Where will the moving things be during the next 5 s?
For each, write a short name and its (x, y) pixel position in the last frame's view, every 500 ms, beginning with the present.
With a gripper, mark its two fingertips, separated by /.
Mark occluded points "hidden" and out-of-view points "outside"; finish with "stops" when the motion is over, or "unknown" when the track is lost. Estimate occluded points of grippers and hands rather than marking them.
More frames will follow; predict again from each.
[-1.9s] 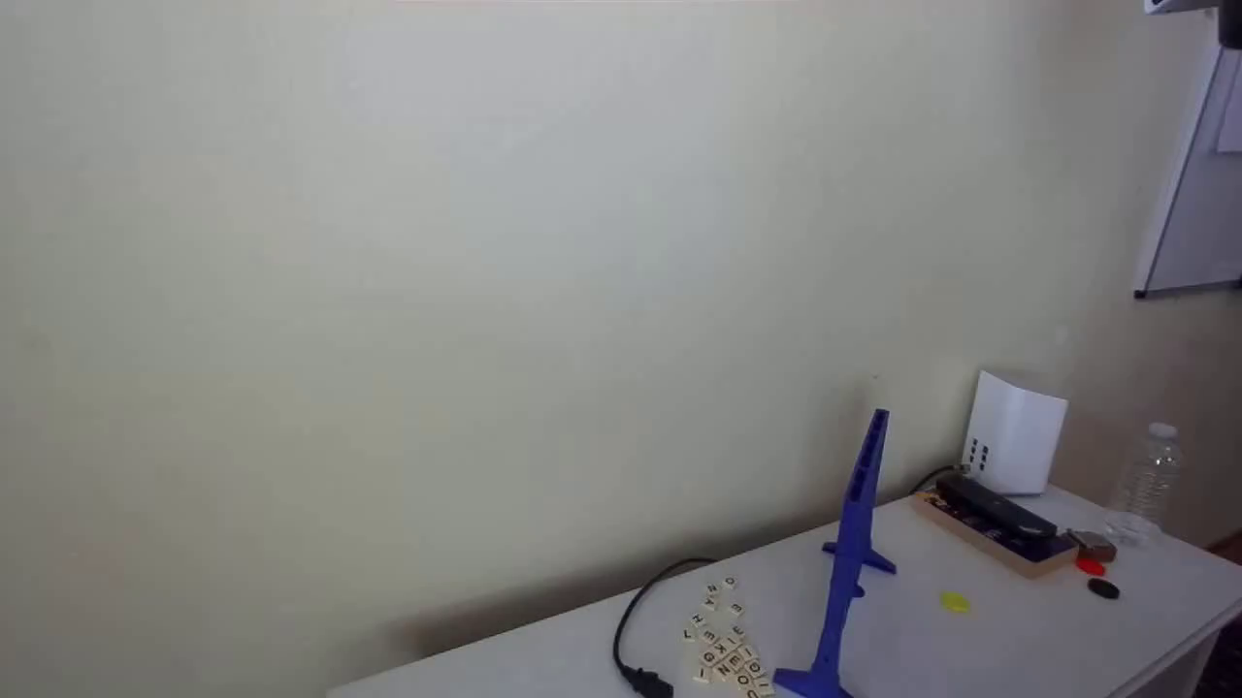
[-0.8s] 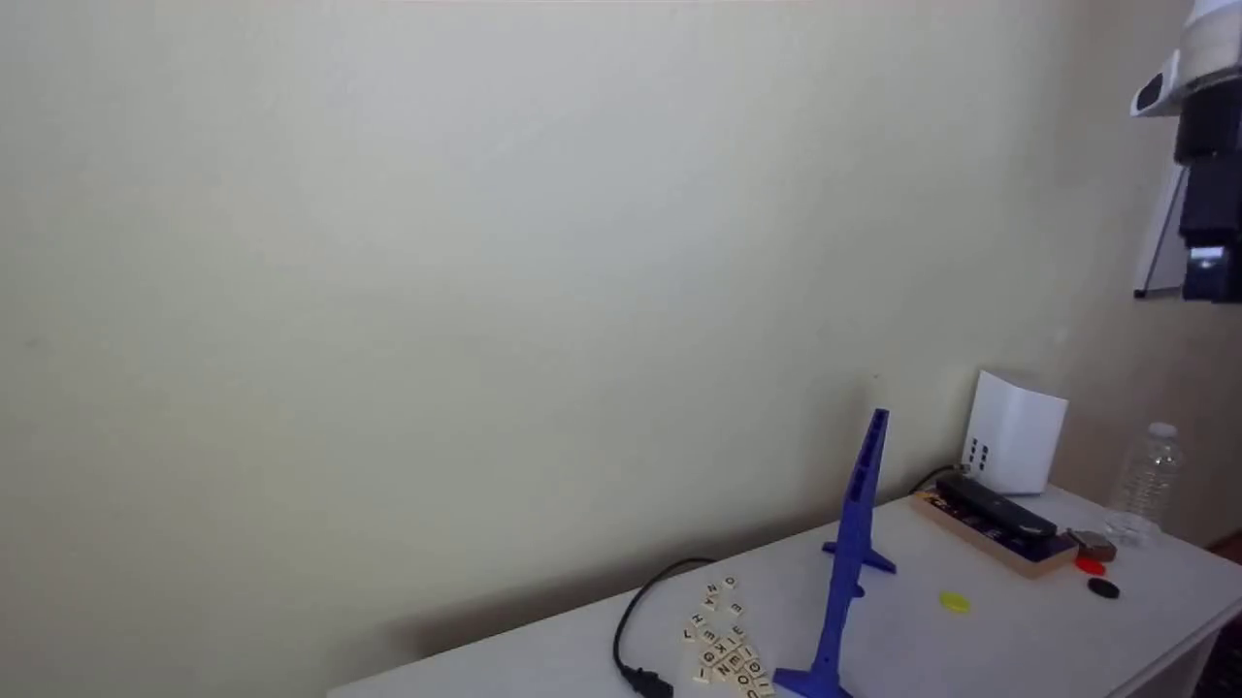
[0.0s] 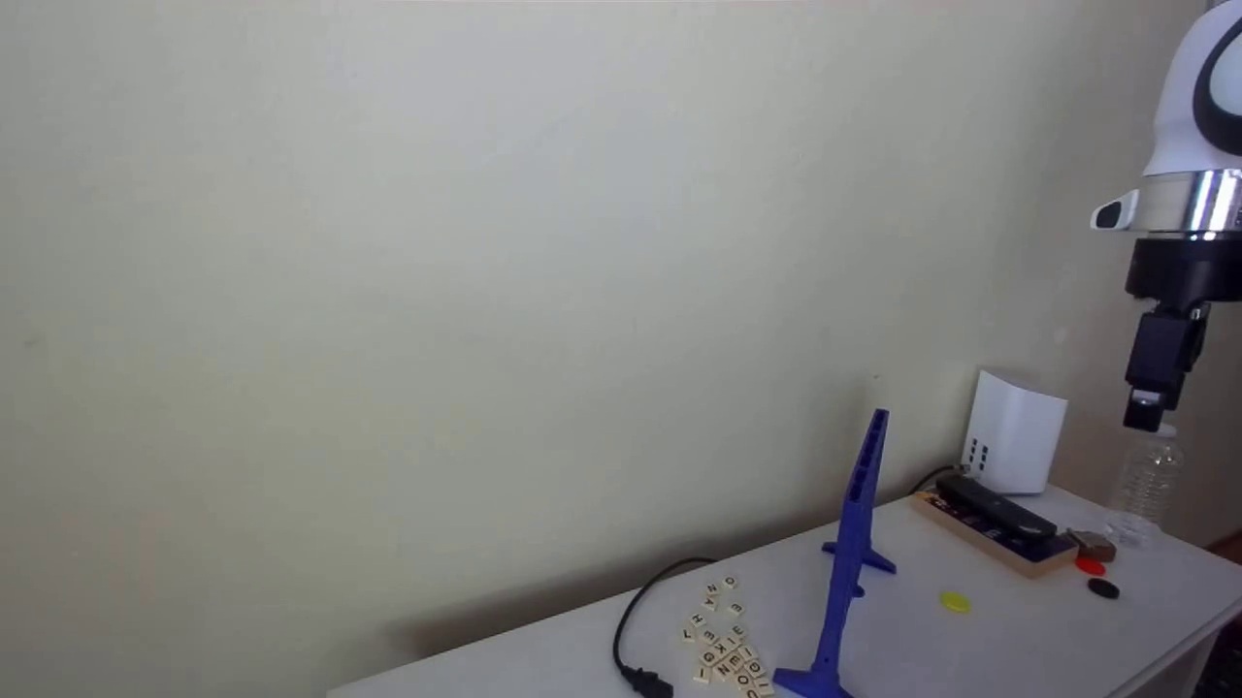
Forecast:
gripper: (1160, 406)/(1140, 425) (1158, 408)/(1139, 428) (1113, 460)/(1092, 486) (1069, 492)/(1052, 524) (1053, 513)/(1043, 546) (1051, 514)/(1040, 547) (1051, 514)/(1040, 547) (1039, 516)/(1031, 551) (1019, 532)/(1017, 570) (992, 552)/(990, 589) (981, 563)/(979, 601)

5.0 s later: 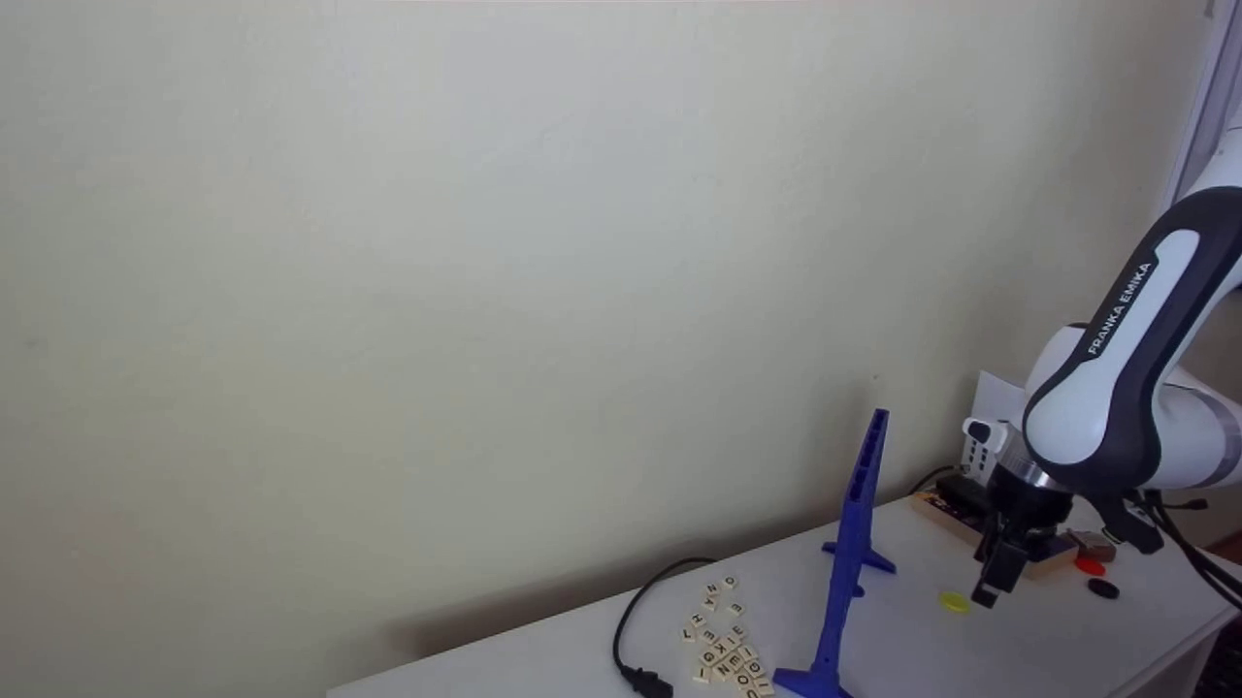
yellow disc: (955, 601) (955, 601) (955, 601) (955, 601) (955, 601) (955, 601) (955, 601) (955, 601) (956, 600) (958, 592) (961, 564)
gripper: (981, 563)/(979, 601) (972, 571)/(970, 609) (961, 575)/(959, 612) (960, 574)/(958, 611) (949, 571)/(947, 610) (946, 575)/(945, 615) (951, 574)/(948, 613) (947, 585)/(945, 611) (945, 591)/(944, 606) (944, 579)/(942, 594) (951, 556)/(949, 571)

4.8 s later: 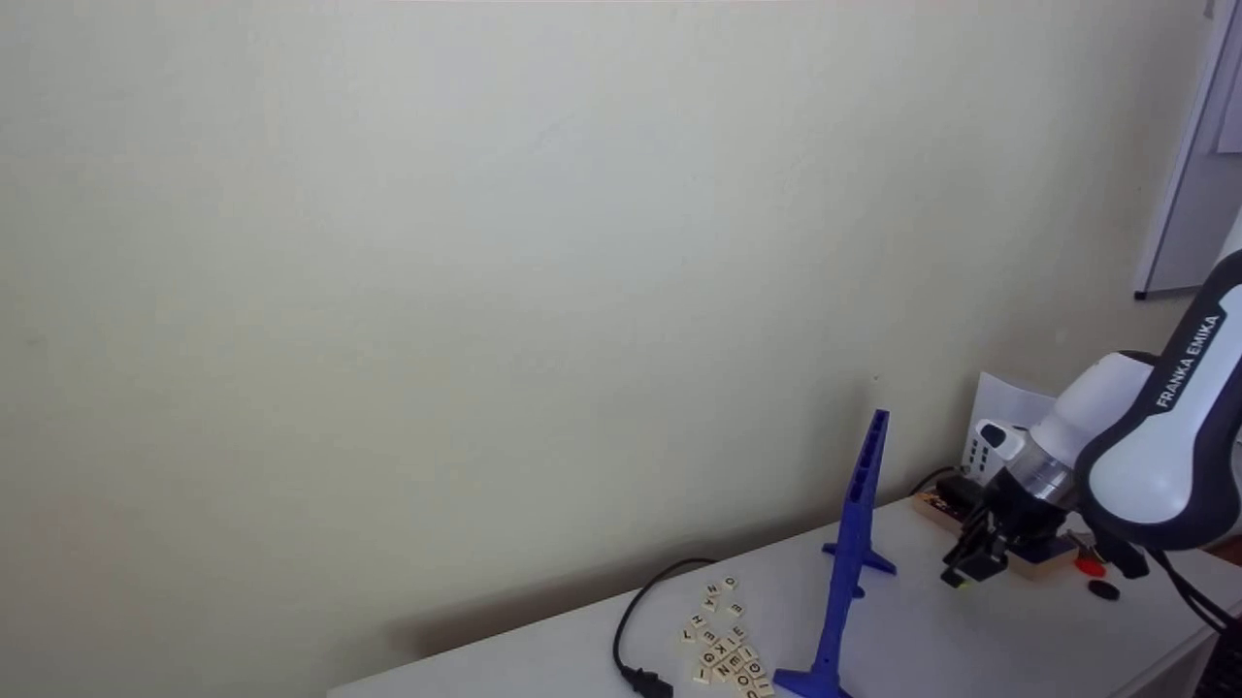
yellow disc: (961, 578) (962, 543) (957, 507) (959, 488) (967, 468) (972, 445) (976, 421) (980, 399) (980, 399) (980, 399) (977, 383)
gripper: (948, 565)/(946, 580) (951, 534)/(948, 549) (956, 502)/(954, 516) (950, 477)/(948, 491) (961, 460)/(958, 474) (976, 440)/(973, 454) (973, 414)/(970, 429) (972, 393)/(968, 408) (972, 394)/(968, 409) (972, 394)/(968, 409) (969, 375)/(965, 390)

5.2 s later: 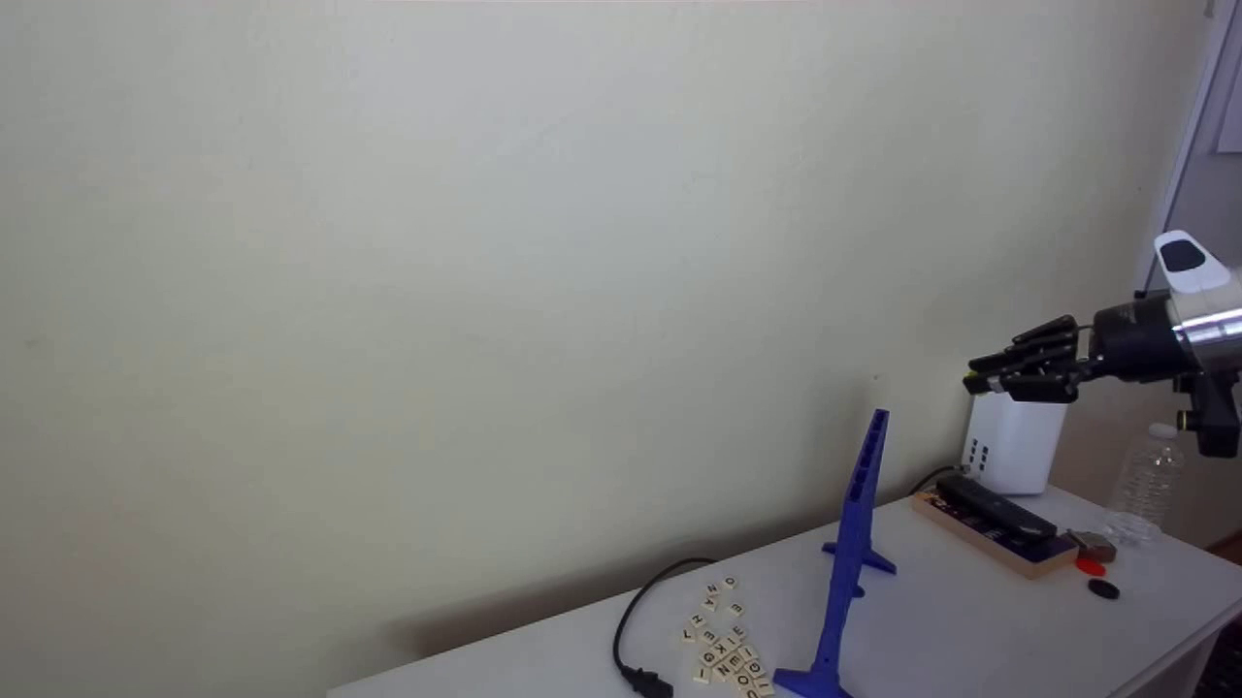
yellow disc: (976, 376) (975, 376) (965, 370) (934, 363) (909, 373) (904, 380) (904, 380) (903, 378) (900, 376) (897, 373) (894, 367)
gripper: (970, 371)/(965, 386) (970, 371)/(965, 386) (962, 363)/(958, 378) (928, 353)/(925, 368) (898, 372)/(896, 387) (896, 375)/(894, 390) (896, 374)/(894, 390) (896, 374)/(894, 390) (893, 371)/(891, 387) stops

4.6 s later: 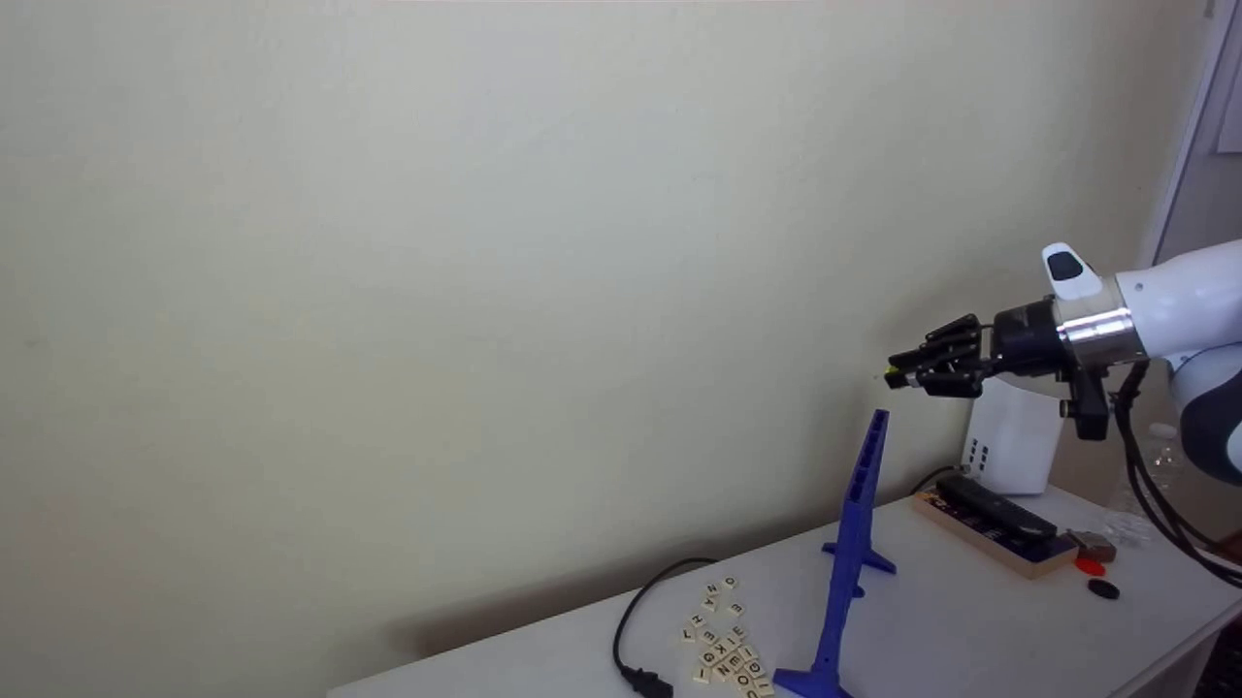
yellow disc: (897, 372) (893, 366) (889, 359) (886, 355) (885, 355) (884, 355) (882, 350) (880, 340) (880, 347) (883, 362) (883, 365)
gripper: (890, 366)/(886, 381) (889, 366)/(886, 381) (889, 365)/(886, 380) (882, 349)/(876, 362) (882, 349)/(876, 362) (882, 349)/(876, 362) (878, 348)/(872, 361) (880, 334)/(876, 345) (871, 352)/(872, 362) stops

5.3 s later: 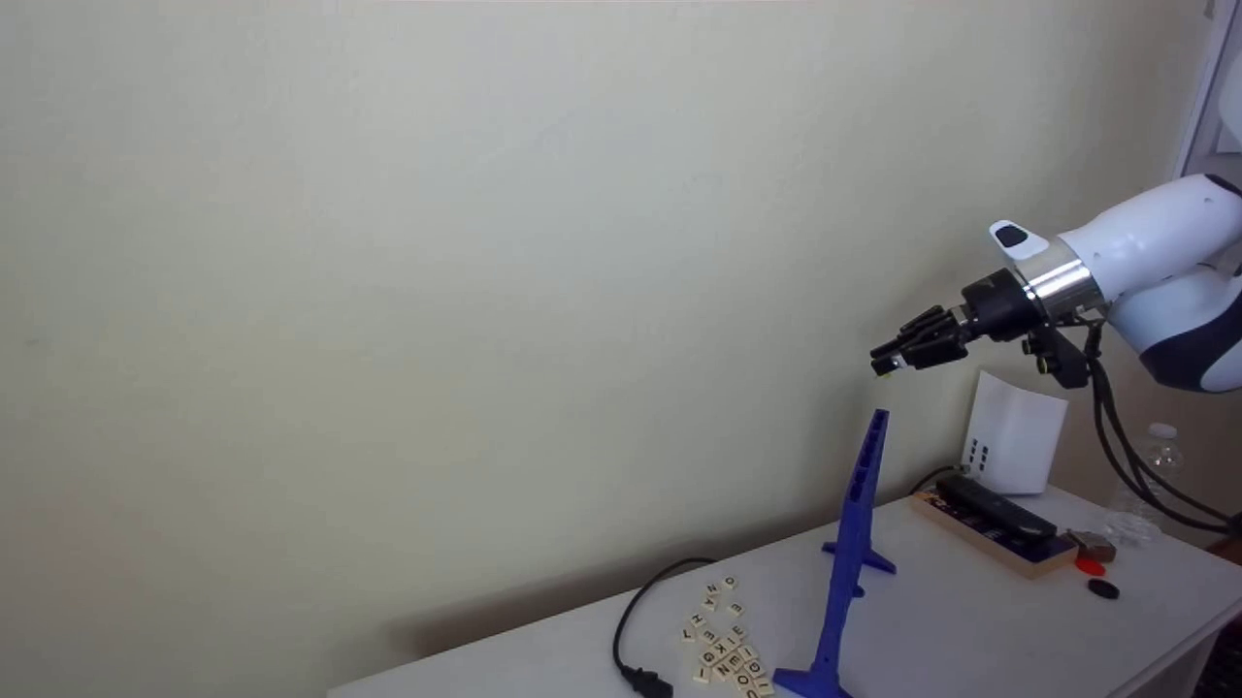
yellow disc: (883, 366) (885, 388) (885, 390) (883, 392) stops
gripper: (874, 362)/(875, 371) (876, 383)/(877, 392) (876, 382)/(877, 392) (876, 383)/(876, 393) (873, 384)/(873, 393) (874, 386)/(875, 396) (877, 389)/(878, 398) (873, 393)/(873, 403) stops

